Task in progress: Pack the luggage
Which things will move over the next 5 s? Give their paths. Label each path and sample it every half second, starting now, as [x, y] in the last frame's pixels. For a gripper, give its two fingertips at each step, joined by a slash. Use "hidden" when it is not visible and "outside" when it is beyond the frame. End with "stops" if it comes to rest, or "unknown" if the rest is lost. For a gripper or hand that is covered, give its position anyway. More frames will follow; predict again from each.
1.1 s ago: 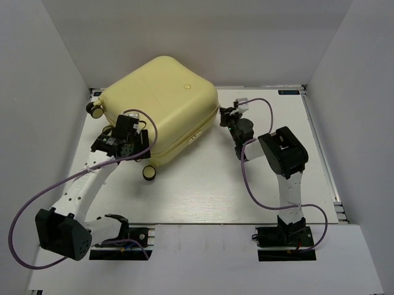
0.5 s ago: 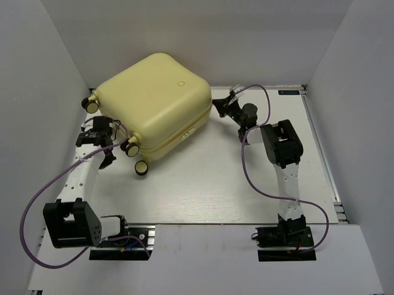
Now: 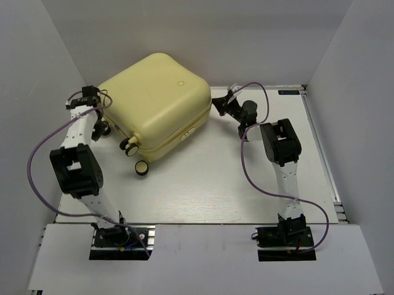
pale yellow hard-shell suitcase: [153, 108] [151, 108] [157, 108] [164, 109] [171, 110] [182, 119] [189, 125] [190, 123] stops
robot's left gripper: [95, 140]/[95, 140] [98, 128]/[98, 128] [106, 107]/[109, 103] [110, 105]/[113, 102] [130, 106]/[134, 104] [145, 124]/[150, 123] [148, 121]/[153, 119] [90, 113]/[104, 98] [115, 150]/[125, 130] [128, 144]/[136, 125] [134, 139]/[137, 127]
robot's right gripper: [210, 100]/[210, 100] [210, 106]/[210, 106] [205, 110]/[205, 110] [200, 84]/[200, 84] [214, 102]/[214, 102] [237, 132]/[237, 132] [243, 122]/[243, 122] [242, 125]/[242, 125] [242, 130]/[242, 130] stops

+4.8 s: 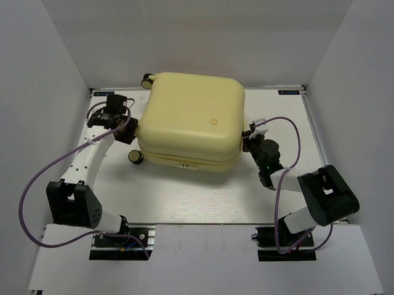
pale yellow hard-shell suitcase: [190, 122] [189, 118] [189, 114] [182, 113] [175, 114] [170, 118] [170, 113] [170, 111] [164, 109] [164, 115] [164, 116]
robot's left gripper: [133, 138]/[137, 127] [132, 137]/[136, 125] [125, 115]/[131, 106] [122, 99]/[129, 90] [120, 91]/[128, 84] [119, 85]/[128, 80] [114, 85]/[123, 80] [113, 87]/[121, 81] [104, 90]/[112, 84] [94, 104]/[110, 92] [71, 150]/[92, 135]
robot's right gripper: [242, 132]/[242, 132] [245, 125]/[245, 125] [250, 112]/[250, 112] [246, 99]/[246, 99] [237, 108]/[237, 108] [226, 135]/[226, 135] [229, 115]/[229, 115] [224, 104]/[224, 104] [215, 100]/[215, 100] [224, 100]/[237, 95] [245, 109]/[262, 110]

